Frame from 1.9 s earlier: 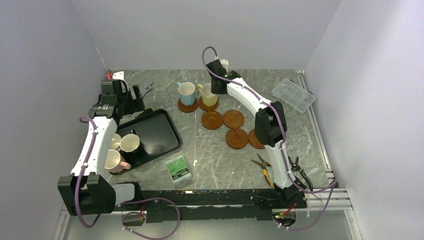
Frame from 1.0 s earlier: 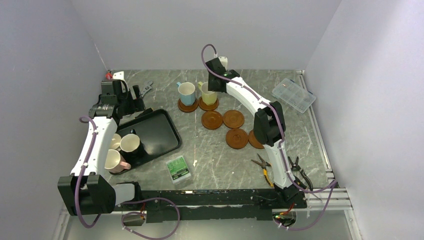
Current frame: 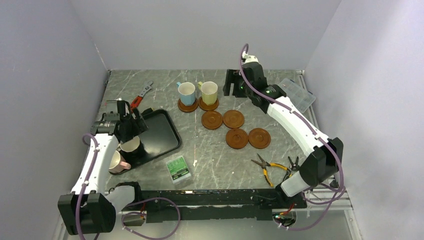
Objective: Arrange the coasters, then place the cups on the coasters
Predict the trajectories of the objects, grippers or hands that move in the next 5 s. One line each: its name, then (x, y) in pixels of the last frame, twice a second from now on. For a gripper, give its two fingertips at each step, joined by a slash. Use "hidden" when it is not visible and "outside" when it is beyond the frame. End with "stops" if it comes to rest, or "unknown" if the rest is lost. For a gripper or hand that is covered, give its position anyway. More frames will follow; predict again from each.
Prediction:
black mug: (132, 145) (140, 142) (153, 139) (157, 137) (157, 137) (158, 136) (166, 132) (170, 135) (174, 133) (192, 124) (205, 118)
robot's left gripper: (133, 137)/(148, 128) (150, 136)/(150, 136) (161, 135)/(165, 133) (148, 124)/(164, 121) (142, 134)/(154, 131) (151, 129)/(158, 129) (154, 128)/(155, 128) (159, 133)/(159, 133) (164, 134)/(165, 133) (163, 130)/(180, 125) (148, 116)/(166, 113)
robot's right gripper: (224, 89)/(240, 89) (227, 99)/(242, 99) (225, 104)/(240, 105) (225, 106)/(240, 107) (225, 109)/(239, 109) (225, 111)/(239, 111) (222, 114)/(236, 114) (187, 120)/(201, 118) (180, 130)/(188, 128) (197, 125)/(198, 124) (218, 109)/(219, 109)

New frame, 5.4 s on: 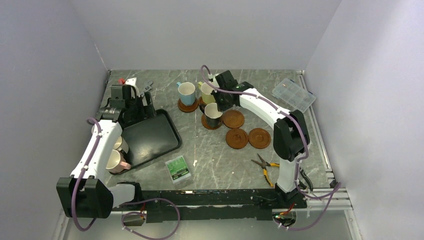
pink mug: (116, 161) (116, 161) (116, 161) (116, 161) (116, 161) (116, 161) (120, 161) (123, 159) (139, 152) (147, 147) (150, 144)
robot's left gripper: (138, 115)/(155, 112) (137, 115)/(155, 112) (138, 115)/(155, 112) (137, 121)/(154, 116) (121, 146)/(136, 132) (114, 156)/(126, 140) (122, 153)/(127, 147) (126, 150)/(126, 150) (142, 145)/(142, 145) (153, 139)/(157, 137) (153, 141)/(161, 138)
robot's right gripper: (220, 109)/(220, 109) (219, 107)/(220, 107) (218, 106)/(219, 105) (212, 105)/(224, 100) (219, 102)/(236, 96) (227, 108)/(243, 104) stops

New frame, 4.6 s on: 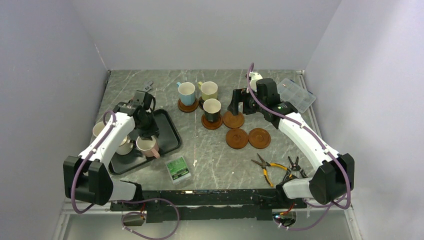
pink mug: (148, 146) (151, 144) (154, 143) (154, 142) (154, 142) (163, 141) (176, 140) (185, 138) (214, 130) (234, 117) (240, 109)
robot's left gripper: (152, 139)/(158, 137) (155, 140)/(162, 138) (157, 140)/(170, 140) (140, 142)/(155, 134) (145, 146)/(148, 143) (147, 133)/(147, 133) (167, 136)/(167, 136) (174, 135)/(176, 135) (163, 118)/(180, 119) (131, 109)/(148, 104) (129, 111)/(145, 105)
robot's right gripper: (228, 108)/(244, 105) (228, 109)/(244, 106) (227, 110)/(242, 107) (211, 117)/(225, 111) (202, 122)/(217, 114) (190, 121)/(204, 114) (181, 127)/(195, 120) (188, 130)/(188, 130) (219, 125)/(220, 125) (258, 111)/(259, 111) (252, 107)/(252, 108)

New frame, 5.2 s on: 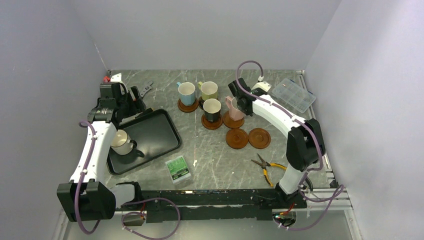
white mug with black rim: (123, 143) (123, 143) (123, 143) (123, 143) (123, 143) (123, 143) (123, 143) (132, 141) (144, 139) stops
robot's left gripper: (129, 111)/(145, 105) (130, 111)/(146, 106) (131, 111)/(146, 106) (131, 111)/(146, 106) (131, 113)/(147, 107) (118, 130)/(132, 119) (126, 138)/(133, 132) (148, 134)/(156, 132) (131, 125)/(147, 121) (129, 131)/(144, 132) (134, 127)/(147, 129)
robot's right gripper: (248, 109)/(249, 109) (246, 111)/(246, 112) (244, 111)/(244, 112) (243, 111)/(245, 113) (238, 102)/(251, 111) (241, 96)/(260, 103) (241, 103)/(260, 107) (240, 105)/(259, 109) stops

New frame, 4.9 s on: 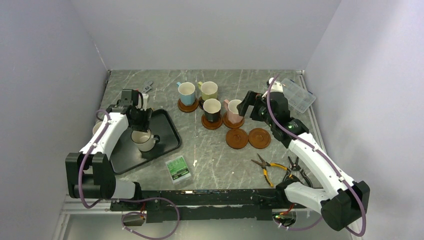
white mug with black rim: (144, 139) (148, 136) (153, 133) (154, 133) (158, 134) (159, 135) (162, 131) (172, 133) (192, 141) (198, 138) (212, 135)
robot's left gripper: (133, 128)/(146, 130) (140, 126)/(147, 128) (139, 132)/(150, 132) (145, 125)/(152, 126) (146, 134)/(152, 133) (146, 129)/(156, 130) (151, 128)/(151, 128) (163, 136)/(163, 136) (182, 143)/(183, 143) (188, 140)/(188, 140) (189, 141)/(202, 136)
robot's right gripper: (238, 106)/(256, 109) (239, 108)/(257, 111) (239, 109)/(257, 112) (237, 110)/(255, 113) (238, 110)/(255, 113) (237, 110)/(255, 113) (239, 111)/(257, 115) (216, 122)/(234, 124) (194, 133)/(211, 131) (204, 134)/(206, 134) (225, 131)/(226, 131)

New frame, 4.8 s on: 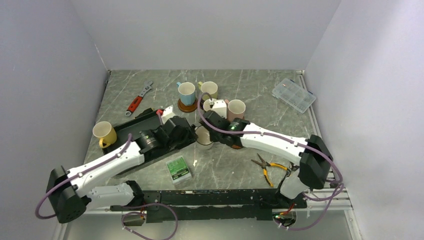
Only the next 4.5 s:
white mug with black rim: (204, 137) (229, 132) (236, 133) stops
yellow mug: (105, 134) (105, 134) (105, 134) (105, 134) (105, 134) (105, 134) (105, 134) (106, 134) (120, 123) (156, 126)
robot's left gripper: (188, 141)/(197, 136) (182, 134)/(195, 130) (165, 132)/(179, 129) (164, 132)/(177, 128) (163, 131)/(176, 128) (148, 128)/(162, 122) (93, 133)/(104, 119) (94, 139)/(100, 130) (103, 136)/(103, 136) (149, 116)/(149, 116)
robot's right gripper: (215, 133)/(215, 133) (239, 127)/(240, 127) (245, 127)/(245, 127) (246, 126)/(247, 126) (246, 126)/(246, 126) (241, 126)/(252, 123) (240, 119)/(255, 115) (239, 118)/(254, 114) (239, 117)/(255, 113) (216, 119)/(233, 114)

